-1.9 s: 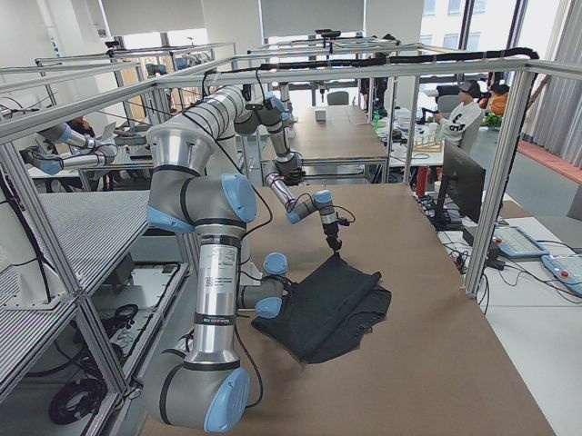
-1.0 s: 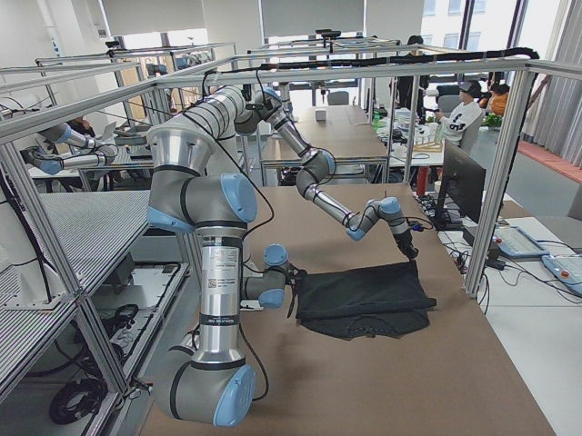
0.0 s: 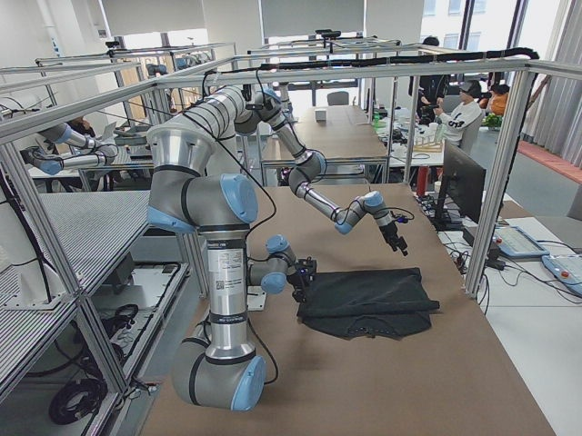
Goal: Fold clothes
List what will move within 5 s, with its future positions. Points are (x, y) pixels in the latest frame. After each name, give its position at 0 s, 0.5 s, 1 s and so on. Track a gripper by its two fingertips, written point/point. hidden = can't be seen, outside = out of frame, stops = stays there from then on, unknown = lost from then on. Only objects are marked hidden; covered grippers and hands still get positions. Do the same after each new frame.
black T-shirt: (366, 302) (366, 302) (366, 302) (366, 302) (366, 302) (366, 302) (349, 311) stops
left gripper: (301, 302)/(306, 299) (304, 306)/(308, 302) (306, 309)/(310, 306) (308, 313)/(311, 309) (309, 314)/(311, 311) (309, 315)/(311, 312) (287, 322)/(289, 320) (298, 319)/(300, 316) (308, 316)/(310, 313) stops
right gripper: (395, 251)/(406, 255) (391, 250)/(401, 255) (387, 250)/(397, 254) (384, 250)/(394, 254) (383, 250)/(393, 254) (382, 251)/(393, 255) (382, 251)/(394, 255) (381, 250)/(392, 254) (380, 249)/(390, 252) (377, 248)/(387, 251) (375, 247)/(385, 250)

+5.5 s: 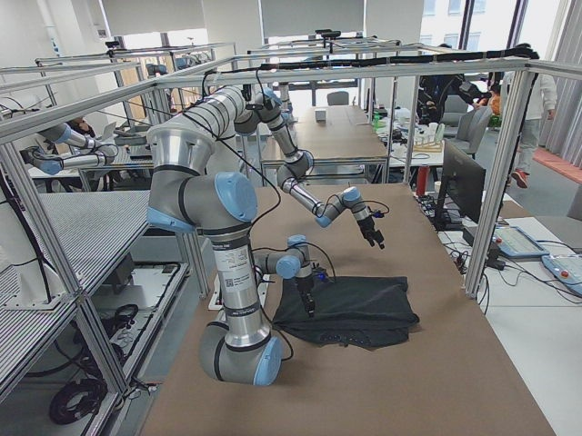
black T-shirt: (346, 311) (346, 311) (346, 311) (346, 311) (345, 311) (339, 315) (335, 318) stops
left gripper: (311, 317)/(313, 314) (308, 317)/(310, 315) (305, 318)/(307, 316) (304, 317)/(306, 315) (301, 317)/(304, 315) (293, 322)/(296, 320) (292, 325)/(295, 323) (309, 320)/(311, 318) (325, 321)/(327, 319) (340, 330)/(343, 328) (351, 338)/(353, 337)

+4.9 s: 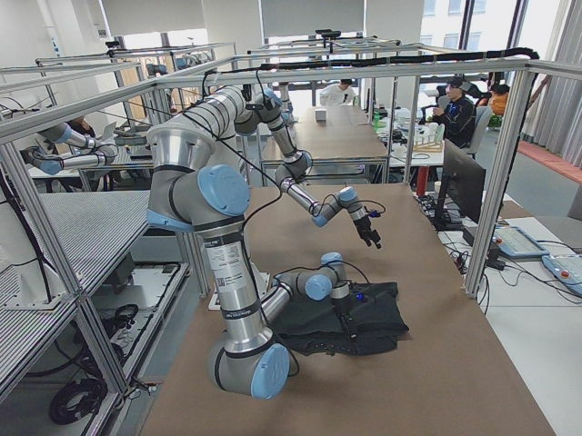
left gripper: (352, 338)/(355, 336) (344, 340)/(347, 339) (316, 338)/(325, 334) (288, 335)/(302, 329) (265, 332)/(283, 325) (263, 332)/(280, 325) (263, 330)/(277, 324) (267, 326)/(275, 322) (271, 322)/(274, 320) stops
right gripper: (369, 246)/(379, 248) (368, 244)/(378, 246) (367, 243)/(377, 244) (366, 241)/(376, 242) (364, 240)/(375, 241) (362, 243)/(373, 244) (359, 244)/(369, 246) (352, 245)/(363, 245) (343, 247)/(354, 246) (317, 259)/(327, 259) (291, 272)/(299, 271)

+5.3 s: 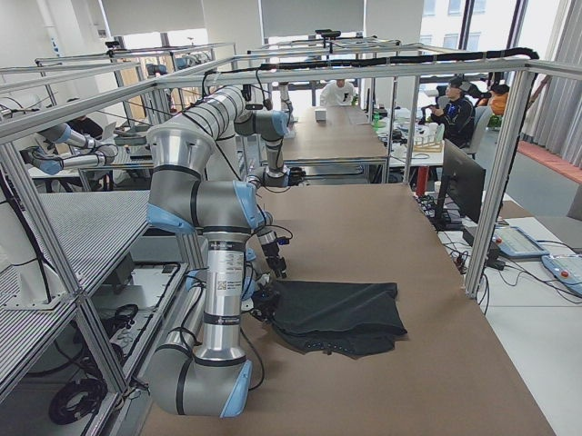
black T-shirt: (336, 317) (336, 317) (336, 317) (335, 314) (338, 312) (346, 313) (351, 314) (356, 315) (361, 314) stops
left gripper: (270, 322)/(273, 320) (270, 322)/(273, 320) (270, 322)/(273, 320) (271, 312)/(273, 310) (283, 302)/(286, 300) (310, 298)/(313, 296) (333, 306)/(336, 304) (357, 316)/(364, 314) (382, 328)/(395, 325) (389, 341)/(400, 341) (394, 355)/(402, 358)
right gripper: (277, 278)/(286, 278) (277, 278)/(282, 278) (276, 278)/(279, 277) (276, 267)/(279, 266) (288, 256)/(291, 255) (316, 249)/(318, 248) (339, 253)/(342, 252) (365, 259)/(371, 259) (391, 266)/(404, 268) (385, 249)/(395, 252) (376, 229)/(380, 232)

